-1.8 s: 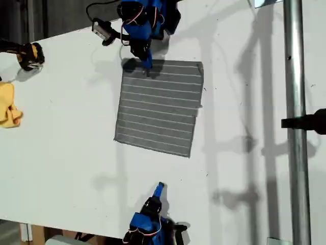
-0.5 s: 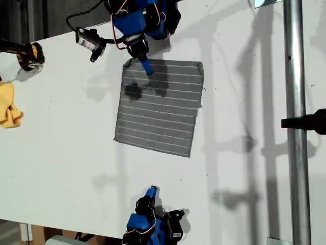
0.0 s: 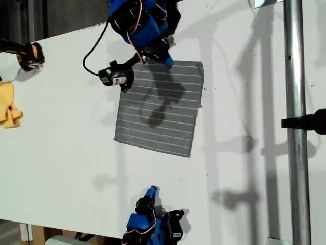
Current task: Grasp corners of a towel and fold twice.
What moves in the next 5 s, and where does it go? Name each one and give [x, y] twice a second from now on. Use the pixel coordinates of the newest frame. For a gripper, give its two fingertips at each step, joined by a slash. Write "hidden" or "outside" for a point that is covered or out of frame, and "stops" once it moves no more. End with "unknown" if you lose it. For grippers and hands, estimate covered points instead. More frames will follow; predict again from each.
robot's left gripper: [155, 187]/[155, 187] [155, 187]/[155, 187] [155, 187]/[155, 187] [155, 187]/[155, 187] [155, 187]/[155, 187] [155, 187]/[155, 187] [155, 187]/[155, 186] [151, 187]/[151, 187] [154, 170]/[154, 169] [166, 153]/[166, 152] [170, 153]/[185, 146]
robot's right gripper: [166, 64]/[166, 64] [167, 59]/[178, 66] [170, 53]/[185, 66] [180, 54]/[191, 67] [187, 62]/[197, 74] [186, 61]/[194, 70] [187, 63]/[187, 63] [186, 66]/[186, 66] stops

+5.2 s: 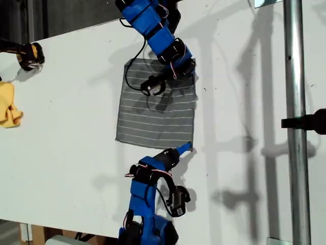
gray striped towel: [157, 105] [157, 105] [157, 105] [155, 104] [156, 104] [165, 106] [157, 107] [145, 106] [142, 105] [139, 103] [136, 102]
robot's left gripper: [173, 152]/[188, 145] [180, 147]/[193, 140] [182, 148]/[192, 141] [179, 147]/[181, 145] [178, 150]/[178, 150] [181, 152]/[181, 152] [165, 145]/[165, 144] [133, 139]/[133, 139] [115, 136]/[115, 136] [127, 137]/[127, 136] [139, 140]/[140, 140]
robot's right gripper: [186, 67]/[186, 67] [186, 66]/[186, 67] [186, 66]/[186, 66] [186, 66]/[186, 66] [187, 67]/[187, 67] [195, 74]/[196, 74] [172, 76]/[172, 76] [132, 72]/[132, 72] [111, 61]/[111, 62] [133, 68]/[133, 68] [141, 64]/[141, 65]

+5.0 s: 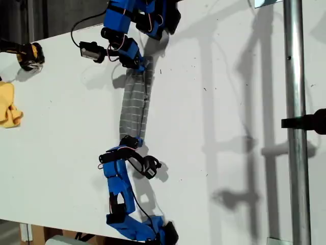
gray striped towel: [136, 102] [136, 102] [136, 102] [136, 102] [136, 102] [136, 102] [132, 104] [134, 106] [138, 101] [138, 103] [139, 112]
robot's left gripper: [139, 140]/[140, 140] [128, 147]/[133, 138] [122, 165]/[127, 154] [144, 181]/[146, 176] [151, 184]/[152, 180] [154, 184]/[155, 181] stops
robot's right gripper: [141, 64]/[141, 65] [130, 62]/[128, 71] [128, 45]/[123, 61] [142, 44]/[136, 59] [142, 45]/[140, 62] [147, 51]/[144, 67] [141, 56]/[139, 73] [138, 67]/[138, 68] [139, 57]/[139, 58] [131, 72]/[131, 73] [128, 106]/[128, 106]

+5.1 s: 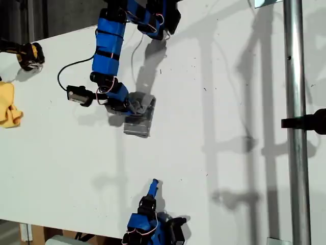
gray striped towel: [139, 113] [139, 117] [137, 120] [133, 124] stops
robot's left gripper: [155, 185]/[156, 181] [155, 185]/[156, 181] [155, 185]/[156, 181] [155, 185]/[156, 181] [155, 185]/[156, 181] [155, 185]/[156, 181] [155, 183]/[155, 182] [155, 183]/[155, 183] [157, 185]/[156, 183] [160, 186]/[160, 184] [160, 186]/[162, 184]
robot's right gripper: [130, 109]/[130, 109] [138, 120]/[138, 129] [122, 123]/[121, 132] [109, 120]/[107, 127] [110, 121]/[109, 144] [110, 102]/[108, 122] [130, 74]/[125, 91] [145, 63]/[137, 81] [146, 66]/[142, 76] [148, 63]/[146, 68] [150, 64]/[149, 69]

